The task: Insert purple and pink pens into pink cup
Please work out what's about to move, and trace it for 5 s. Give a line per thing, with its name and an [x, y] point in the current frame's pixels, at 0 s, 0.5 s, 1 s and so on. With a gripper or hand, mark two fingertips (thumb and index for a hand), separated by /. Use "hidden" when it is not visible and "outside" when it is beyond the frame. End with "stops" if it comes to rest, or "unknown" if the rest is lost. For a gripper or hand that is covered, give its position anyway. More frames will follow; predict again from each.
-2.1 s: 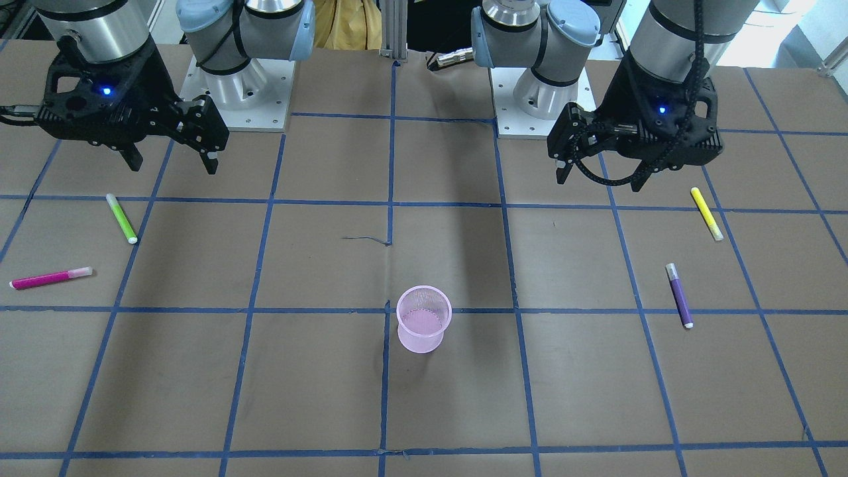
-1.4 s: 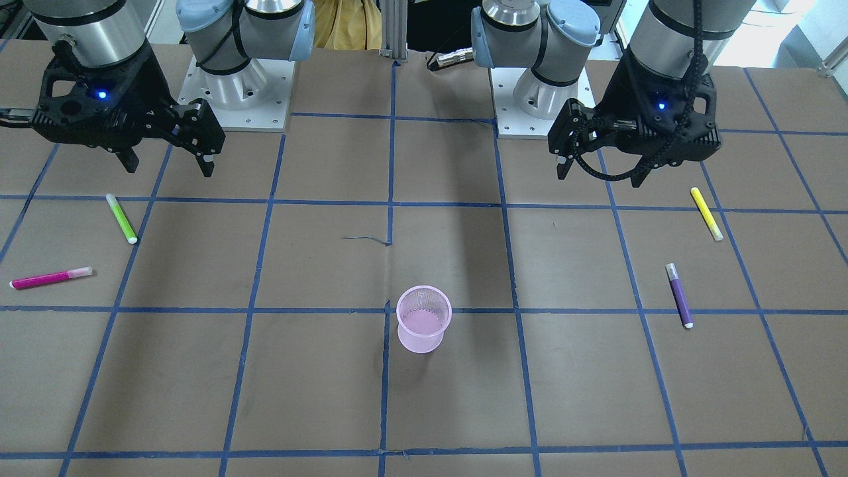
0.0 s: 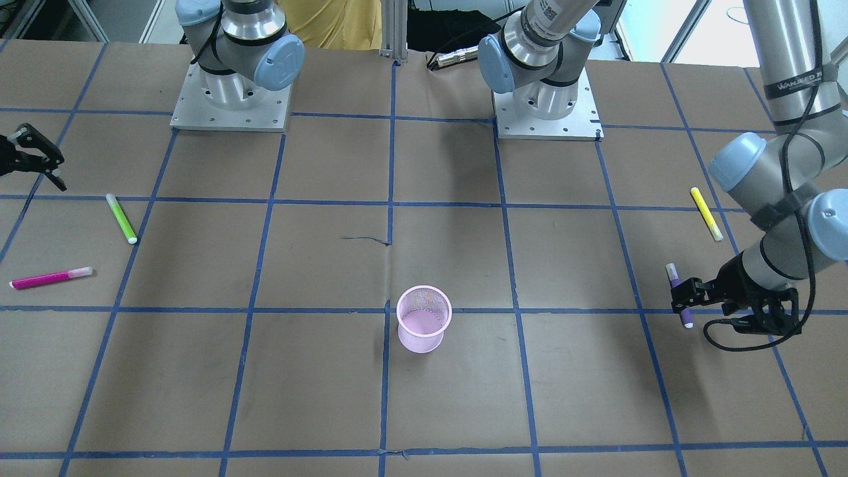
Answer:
pink pen: [52, 278] [52, 278] [52, 278] [52, 278] [52, 278] [52, 278] [52, 278] [51, 277] [51, 274] [50, 272] [138, 267]
person's hand: outside outside outside outside [442, 17]/[448, 23] [439, 37]/[451, 41] [439, 37]/[450, 42] [441, 39]/[452, 43] [444, 44]/[457, 45] stops
robot's left gripper: [718, 308]/[672, 306] [720, 324]/[675, 320] [711, 325]/[672, 322] [702, 323]/[671, 322] [698, 322]/[671, 321] [688, 322]/[676, 321] [689, 321]/[680, 321] [694, 316]/[685, 315] stops
robot's right gripper: [62, 187]/outside [39, 223]/outside [44, 243]/outside [40, 236]/[8, 278] [50, 243]/[31, 284] [54, 250]/[42, 289] [55, 254]/[45, 288] [57, 262]/[51, 284] [54, 272]/[52, 279] [51, 269]/[48, 277] [133, 255]/[131, 263]

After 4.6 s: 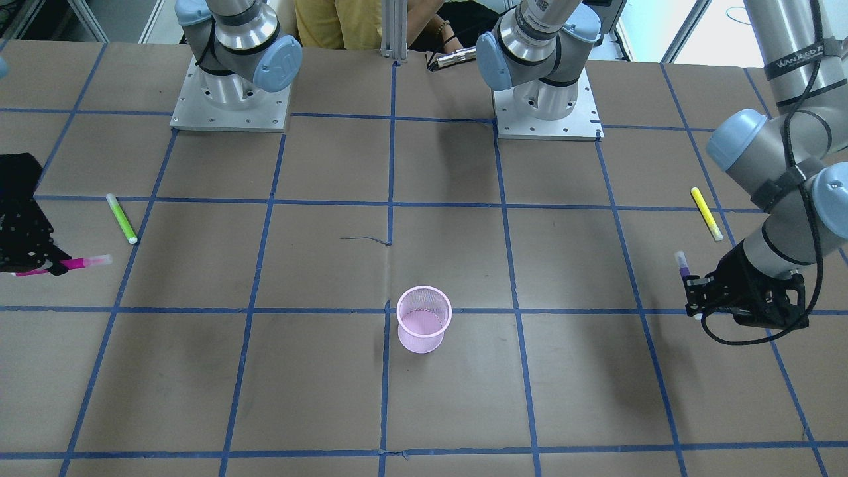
pink pen: [64, 266] [170, 267] [276, 267] [340, 274] [368, 286] [396, 297] [407, 306] [415, 314] stops
purple pen: [689, 285] [681, 286] [673, 287] [668, 288] [665, 289] [663, 290] [656, 291] [647, 292] [598, 293] [523, 294] [479, 295]
person's hand: [448, 49]/[461, 48] [449, 48]/[463, 47] [450, 48]/[464, 46] [450, 47]/[464, 45] [448, 47]/[461, 46] [447, 46]/[459, 46] [440, 44]/[453, 44] [432, 41]/[446, 41] [428, 42]/[442, 42] [426, 45]/[438, 45] [424, 46]/[435, 46]
robot's left gripper: [697, 313]/[687, 312] [692, 314]/[682, 313] [679, 317]/[669, 315] [674, 316]/[664, 314] [670, 317]/[660, 315] [670, 318]/[660, 315] [670, 317]/[660, 315] [665, 317]/[655, 314] [617, 321]/[605, 317] [530, 318]/[519, 311] [447, 299]/[437, 292]
robot's right gripper: [63, 265]/[61, 273] [169, 253]/[168, 261] [283, 251]/[283, 260] [366, 286]/[367, 295] [389, 295]/[389, 303] [397, 298]/[398, 306] [401, 292]/[404, 312] [392, 278]/[392, 321] [326, 239]/[302, 287] [261, 183]/[213, 223] [225, 156]/[156, 180]

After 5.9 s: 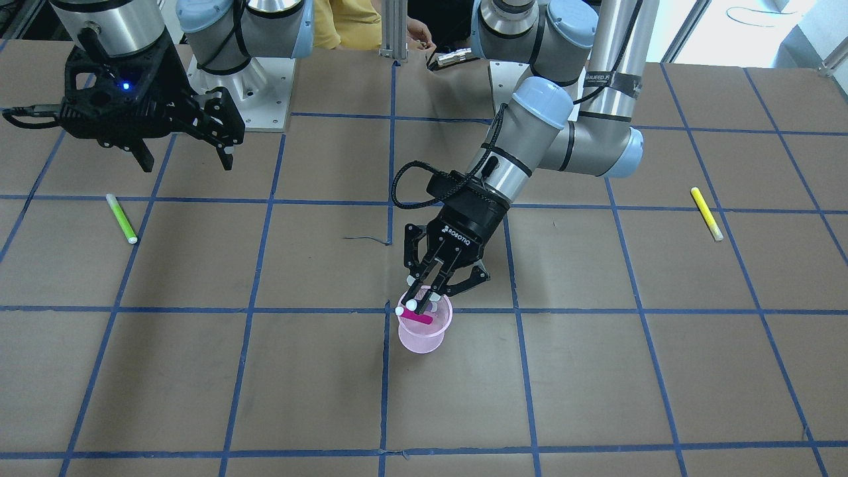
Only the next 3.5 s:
purple pen: [423, 297] [420, 306] [418, 315] stops
robot's left gripper: [414, 312]/[404, 305] [409, 321]/[400, 314] [413, 327]/[396, 314] [434, 336]/[390, 304] [497, 356]/[445, 325] [571, 281]/[509, 262] [602, 209]/[534, 198] [615, 192]/[547, 183]

